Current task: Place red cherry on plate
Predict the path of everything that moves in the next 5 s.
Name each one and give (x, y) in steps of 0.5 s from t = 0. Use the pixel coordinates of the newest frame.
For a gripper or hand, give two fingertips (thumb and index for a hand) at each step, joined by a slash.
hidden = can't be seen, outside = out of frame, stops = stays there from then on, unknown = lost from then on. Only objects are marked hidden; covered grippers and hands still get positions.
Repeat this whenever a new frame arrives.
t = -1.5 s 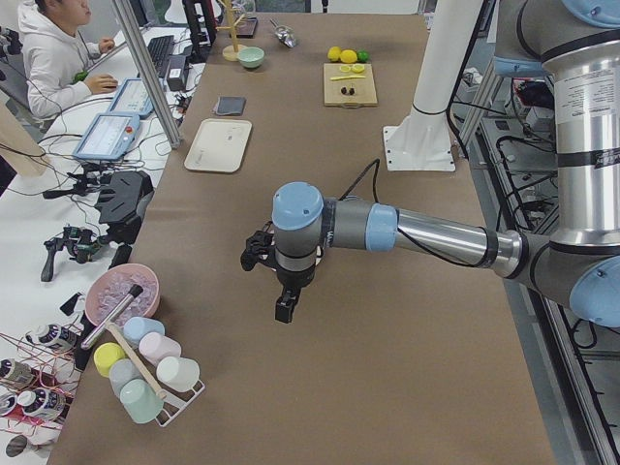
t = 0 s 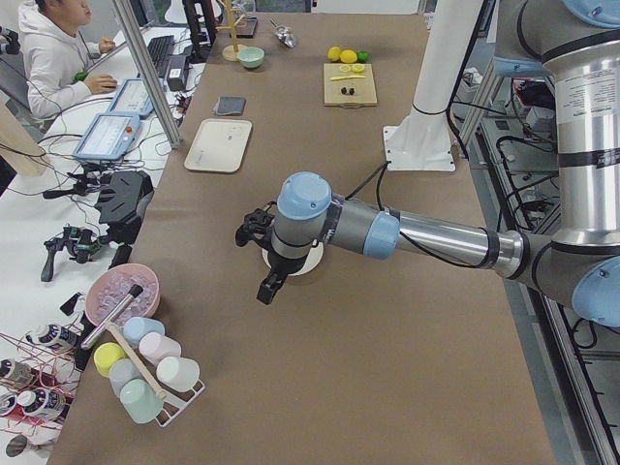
cream round plate: (293, 255) (293, 255) (293, 255) (293, 253) (293, 249) (293, 245) (294, 244) (292, 236) (289, 222) (286, 208) (288, 192)
hand on the left: (108, 78)/(117, 81) (107, 76)/(116, 80) (105, 74)/(114, 78) (109, 71)/(118, 76) (118, 69)/(127, 73) (127, 67)/(136, 70) (118, 64)/(127, 68) (109, 66)/(119, 70) (108, 70)/(118, 75) (107, 75)/(117, 79) (102, 69)/(110, 70)
robot's left gripper: (268, 301)/(288, 273) (241, 292)/(264, 265) (238, 289)/(260, 261) (250, 286)/(267, 257) (268, 293)/(281, 266) (281, 291)/(289, 266) (283, 281)/(288, 262) (286, 277)/(289, 266) (287, 271)/(288, 270) (283, 251)/(283, 250) (279, 215)/(279, 214)
robot's right gripper: (316, 5)/outside outside outside (311, 12)/(310, 4) (312, 41)/(312, 33) (313, 46)/(313, 39) stops

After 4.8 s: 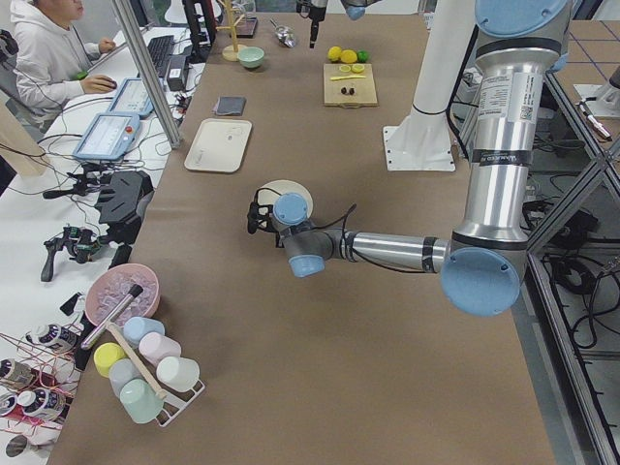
cream round plate: (285, 201) (292, 182) (300, 163) (307, 144) (309, 142) (309, 142) hidden hidden hidden hidden (309, 142)
hand on the left: (107, 78)/(116, 81) (97, 59)/(103, 58) (87, 40)/(90, 34) (77, 21)/(77, 11) (88, 24)/(91, 20) (101, 29)/(109, 31) (123, 49)/(131, 53) (127, 64)/(136, 67) (119, 69)/(128, 72) (111, 74)/(120, 78) (107, 77)/(116, 81)
robot's left gripper: (279, 232)/(279, 231) (282, 192)/(282, 191) (301, 163)/(301, 162) (308, 161)/(308, 160) (308, 160)/(308, 156) (295, 163)/(295, 145) (275, 175)/(280, 156) (263, 216)/(271, 193) (261, 223)/(269, 200) stops
robot's right gripper: (313, 47)/(313, 39) (313, 47)/(313, 39) (313, 47)/(313, 39) (313, 47)/(313, 39) (312, 46)/(313, 39) (309, 51)/(311, 45) (323, 64)/(326, 57) (343, 78)/(345, 69) (351, 86)/(351, 76) (353, 88)/(353, 83) (354, 88)/(354, 84)

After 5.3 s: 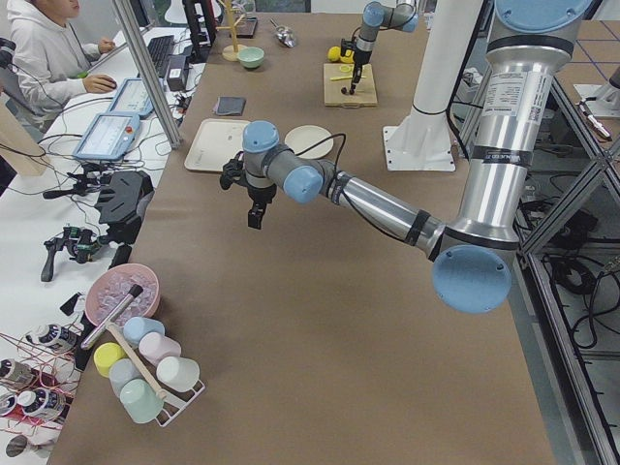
pair of dark red cherries: (348, 91) (344, 95) (341, 99) (336, 109) (324, 123) (312, 138) (304, 147) stops
robot's left gripper: (258, 228)/(268, 205) (257, 231)/(268, 207) (262, 242)/(272, 218) (257, 272)/(269, 245) (263, 317)/(276, 284) (270, 333)/(283, 298) stops
robot's right gripper: (353, 87)/(353, 84) (352, 85)/(352, 85) (347, 92)/(347, 92) (342, 105)/(342, 105) (336, 123)/(336, 122) (318, 140)/(318, 140) (309, 143)/(309, 142) (308, 144)/(311, 139) (305, 129)/(311, 117) (292, 79)/(296, 68) (297, 31)/(297, 19)

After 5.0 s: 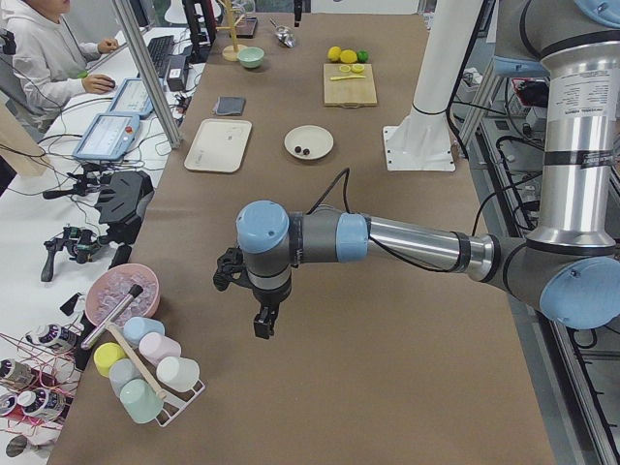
robot's left gripper: (269, 333)/(283, 298) (269, 332)/(282, 297) (269, 332)/(282, 297) (270, 333)/(283, 298) (270, 333)/(283, 298) (270, 334)/(283, 299) (283, 335)/(293, 298) (284, 333)/(293, 295) (282, 331)/(292, 293) stops
robot's right gripper: (298, 27)/(297, 15) outside outside outside outside stops

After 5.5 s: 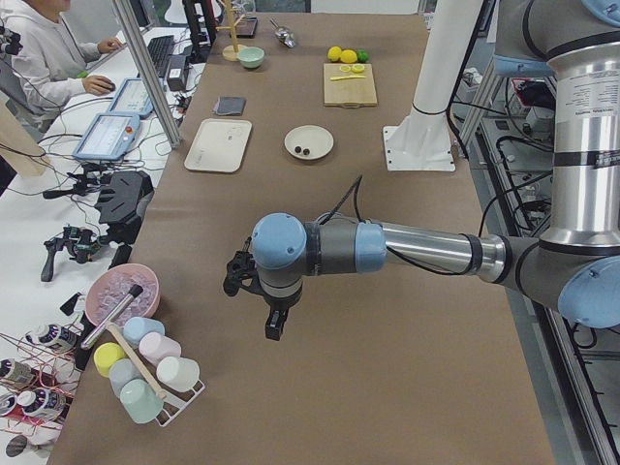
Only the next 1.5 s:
hand on the left: (107, 78)/(116, 82) (99, 71)/(108, 76) (91, 64)/(99, 70) (85, 58)/(92, 65)

